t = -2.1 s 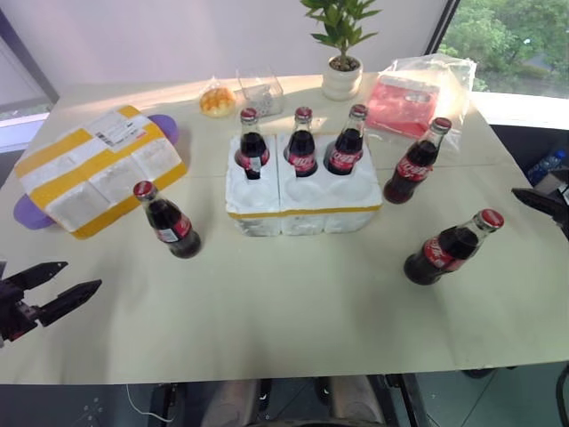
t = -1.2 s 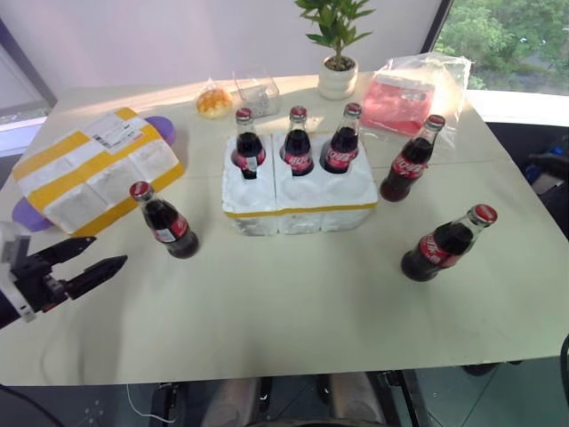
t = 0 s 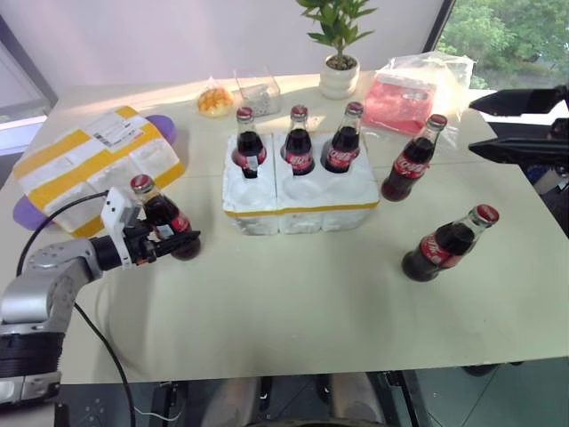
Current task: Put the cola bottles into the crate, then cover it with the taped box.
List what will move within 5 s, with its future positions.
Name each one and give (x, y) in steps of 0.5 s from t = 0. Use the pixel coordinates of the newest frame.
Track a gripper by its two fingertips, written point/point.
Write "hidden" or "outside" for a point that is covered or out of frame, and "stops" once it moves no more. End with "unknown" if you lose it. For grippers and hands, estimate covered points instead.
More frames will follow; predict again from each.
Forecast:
glass cola bottle: (167, 220) (165, 123) (234, 150) (248, 172) (252, 181) stops
glass cola bottle: (448, 249) (448, 249) (448, 249) (448, 249) (448, 249) (448, 249) (448, 249) (449, 249) (457, 234) (412, 154) (346, 139)
left gripper: (180, 218)/(201, 233) (196, 134)/(216, 153) (249, 160)/(264, 177) (250, 161)/(260, 185) (207, 146)/(210, 185) (226, 195)/(220, 242) (242, 193)/(237, 238) (246, 190)/(242, 235) (247, 187)/(245, 232) (247, 181)/(248, 227) (247, 178)/(250, 224)
right gripper: (469, 105)/(468, 147) (471, 115)/(465, 153) (472, 132)/(463, 168) (489, 131)/(475, 165) (545, 147)/(529, 174) (547, 250)/(528, 261) (495, 249)/(462, 263) (460, 242)/(430, 255) (440, 220)/(413, 233) (386, 153)/(363, 167) (323, 142)/(303, 157)

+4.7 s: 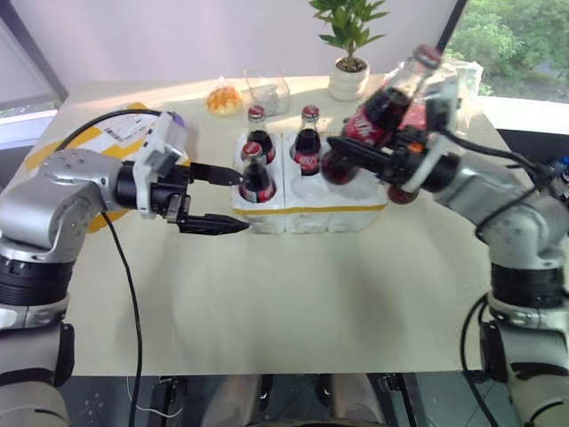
glass cola bottle: (376, 119) (325, 152) (304, 172) (303, 177) stops
glass cola bottle: (413, 164) (413, 164) (413, 164) (413, 164) (413, 164) (416, 153) (430, 100) (396, 126) (355, 164) (349, 173) (351, 176)
left gripper: (246, 179)/(250, 225) (247, 178)/(250, 223) (247, 171)/(252, 217) (251, 166)/(257, 213) (255, 165)/(259, 210) (257, 164)/(261, 210) (253, 165)/(259, 211) (248, 167)/(256, 213) (244, 163)/(253, 209) (208, 175)/(224, 218) (75, 209)/(95, 233)
right gripper: (349, 126)/(326, 140) (305, 152)/(288, 169) (327, 157)/(306, 177) (409, 165)/(377, 181) (435, 166)/(401, 178) (413, 143)/(386, 154) (417, 86)/(393, 98) (379, 118)/(360, 132) (344, 160)/(326, 179) (351, 166)/(328, 188) (402, 133)/(385, 164)

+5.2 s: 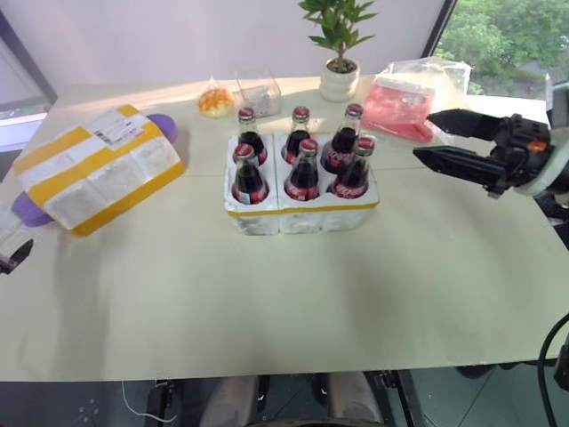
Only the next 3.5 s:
white foam box with yellow tape: (100, 171) (100, 171) (104, 165) (153, 91) (231, 34) (302, 101) (312, 130) (310, 147)
left gripper: (13, 224)/(34, 239) (43, 201)/(59, 230) (44, 194)/(52, 212) (70, 119)/(79, 138) (121, 59)/(128, 78) (200, 100)/(202, 118) (216, 124)/(216, 149) (176, 134)/(177, 196)
right gripper: (427, 117)/(413, 151) (437, 98)/(426, 138) (445, 94)/(432, 137) (460, 114)/(442, 155) (466, 130)/(445, 169) (461, 133)/(440, 165) (460, 136)/(437, 166) (462, 141)/(439, 171)

